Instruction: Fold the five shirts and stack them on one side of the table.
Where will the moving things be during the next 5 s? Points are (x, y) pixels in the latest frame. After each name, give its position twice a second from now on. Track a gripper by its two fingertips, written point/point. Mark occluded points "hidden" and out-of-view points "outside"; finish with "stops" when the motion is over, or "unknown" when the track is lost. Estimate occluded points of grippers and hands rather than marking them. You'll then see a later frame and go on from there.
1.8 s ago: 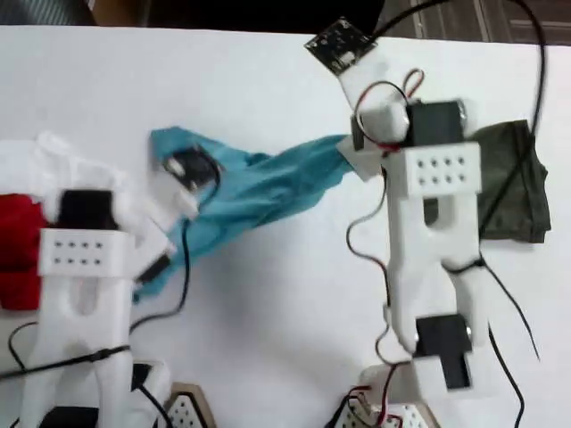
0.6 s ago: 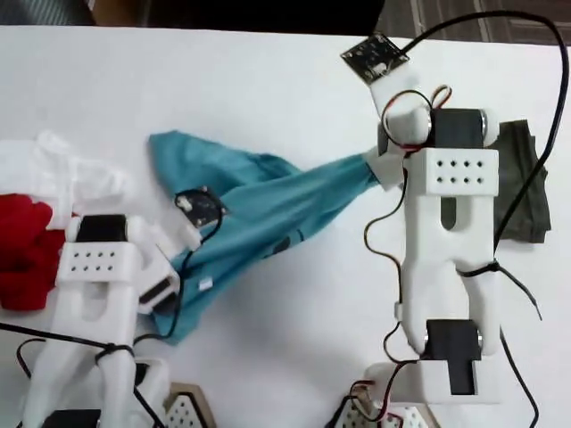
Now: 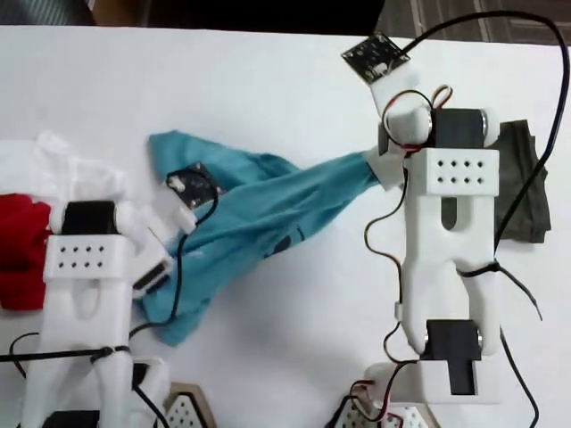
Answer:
teal T-shirt: (235, 219) (238, 224) (239, 224) (239, 224) (240, 224) (241, 222) (240, 211) (239, 203) (244, 208) (248, 213) (250, 212)
left gripper: (151, 287)/(143, 283) (167, 311)/(156, 305) (182, 310)/(163, 295) (190, 306)/(169, 289) (187, 305)/(172, 295) (181, 309)/(172, 304) (161, 280)/(152, 275) (149, 264)/(141, 259) (167, 294)/(158, 288) (178, 301)/(164, 291) (190, 302)/(175, 289)
right gripper: (380, 170)/(386, 165) (380, 170)/(386, 165) (380, 170)/(386, 165) (380, 170)/(386, 165) (380, 170)/(386, 165) (380, 168)/(386, 162) (380, 155)/(386, 150) (381, 145)/(387, 140) (385, 144)/(391, 139) stops

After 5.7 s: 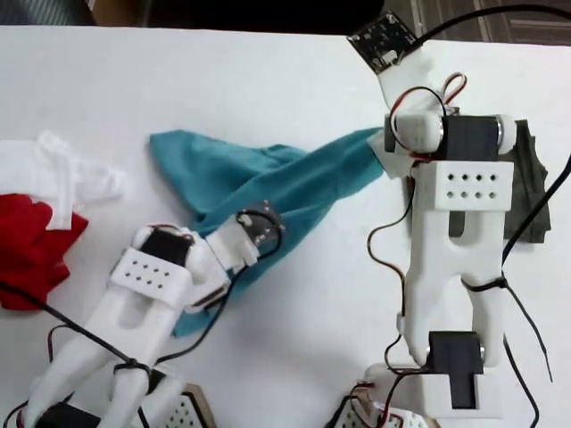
teal T-shirt: (252, 211) (249, 213) (249, 214) (246, 214) (243, 211) (248, 201) (252, 212) (255, 229) stops
left gripper: (206, 302)/(188, 286) (191, 287)/(177, 276) (186, 284)/(178, 279) (180, 262)/(172, 257) (154, 224)/(146, 220) (108, 189)/(100, 184) (114, 208)/(106, 202) (138, 245)/(131, 239) stops
right gripper: (385, 147)/(392, 142) (383, 148)/(389, 142) (376, 152)/(382, 147) (377, 146)/(383, 141) (386, 114)/(393, 109) (407, 125)/(416, 119) (390, 180)/(398, 174) (358, 252)/(365, 247) (370, 269)/(386, 254) (369, 244)/(388, 227) (368, 224)/(388, 210)

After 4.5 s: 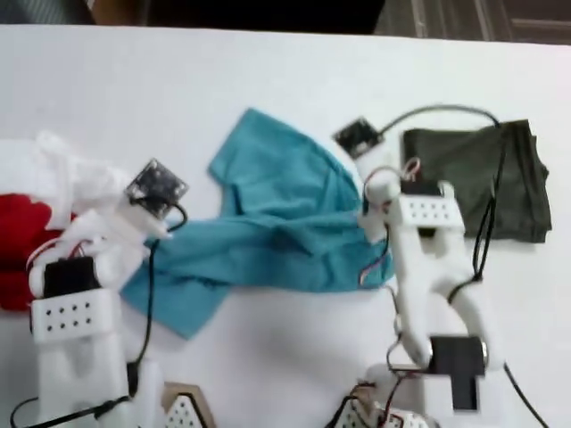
teal T-shirt: (258, 230) (258, 230) (258, 230) (258, 230) (258, 230) (258, 230) (257, 227) (254, 219) (252, 212) (252, 212) (259, 199)
left gripper: (140, 248)/(133, 242) (140, 248)/(133, 242) (140, 248)/(133, 242) (140, 248)/(133, 242) (140, 248)/(133, 242) (140, 248)/(133, 242) (133, 237)/(126, 231) (116, 210)/(107, 203) (103, 190)/(95, 183) (110, 200)/(104, 193) (69, 184)/(61, 176)
right gripper: (369, 242)/(388, 225) (368, 223)/(388, 209) (360, 224)/(380, 211) (356, 224)/(375, 212) (358, 227)/(374, 218) (362, 231)/(373, 226) (366, 215)/(374, 211) (370, 169)/(377, 164) (374, 134)/(381, 129) (378, 143)/(386, 138) (453, 113)/(468, 112)

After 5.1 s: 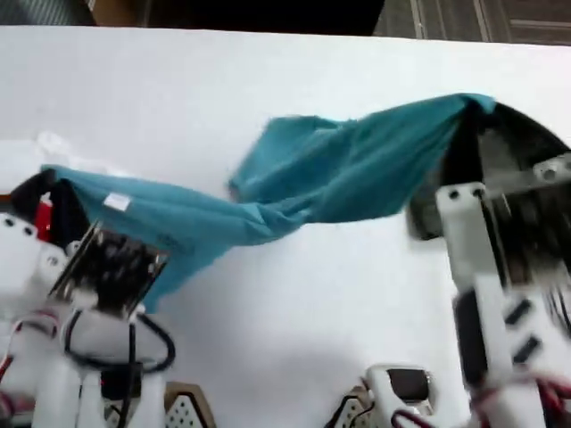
teal T-shirt: (260, 195) (276, 226) (292, 256) (308, 287) (298, 260) (288, 232) (285, 230) (288, 246) (292, 256) (296, 258) (298, 258)
left gripper: (59, 179)/(50, 171) (54, 186)/(45, 178) (49, 192)/(40, 185) (45, 199)/(35, 193) (78, 181)/(69, 175) (111, 162)/(103, 157) (129, 186)/(121, 181) (136, 237)/(129, 232) (144, 279)/(136, 274) (151, 307)/(143, 302) (157, 320)/(149, 316)
right gripper: (472, 105)/(488, 105) (501, 135)/(515, 133) (530, 165)/(543, 160) (558, 194)/(569, 187) (491, 148)/(501, 142) (423, 102)/(432, 96) (394, 122)/(402, 117) (392, 187)/(399, 182) (399, 239)/(406, 234) (423, 272)/(430, 267) (418, 286)/(425, 281)

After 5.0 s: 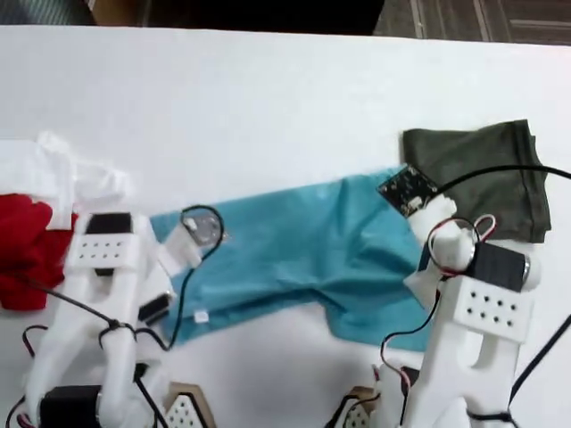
teal T-shirt: (298, 258) (302, 259) (302, 259) (302, 259) (299, 254) (296, 250) (292, 246) (281, 241) stops
left gripper: (157, 320)/(149, 316) (170, 330)/(160, 325) (169, 313)/(152, 301) (168, 295)/(144, 277) (168, 263)/(147, 249) (168, 231)/(149, 221) (165, 200)/(149, 193) (152, 184)/(141, 180) (165, 209)/(147, 200) (156, 208)/(139, 198) (149, 205)/(131, 196)
right gripper: (418, 286)/(425, 281) (413, 306)/(422, 299) (417, 294)/(431, 281) (421, 282)/(440, 264) (414, 254)/(433, 238) (406, 227)/(425, 212) (398, 204)/(417, 190) (383, 203)/(403, 189) (373, 220)/(393, 207) (388, 236)/(404, 225) (369, 292)/(389, 276)

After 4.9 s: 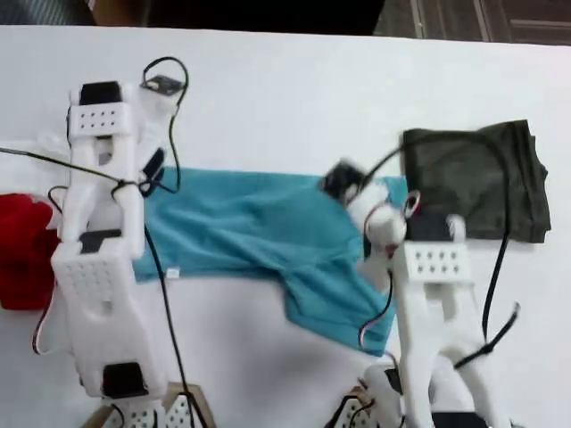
teal T-shirt: (283, 243) (283, 243) (283, 243) (283, 243) (283, 243) (283, 243) (283, 242) (283, 242) (282, 240) (277, 231) (270, 222)
left gripper: (147, 193)/(130, 186) (157, 245)/(134, 229) (156, 246)/(133, 232) (155, 245)/(133, 233) (151, 257)/(131, 244) stops
right gripper: (370, 279)/(390, 263) (367, 338)/(387, 322) (365, 333)/(383, 315) (355, 326)/(371, 305) (342, 343)/(358, 322) (339, 355)/(354, 335) (339, 353)/(352, 337) (338, 345)/(346, 337) (335, 331)/(342, 325) (325, 276)/(331, 270) (324, 217)/(330, 211)

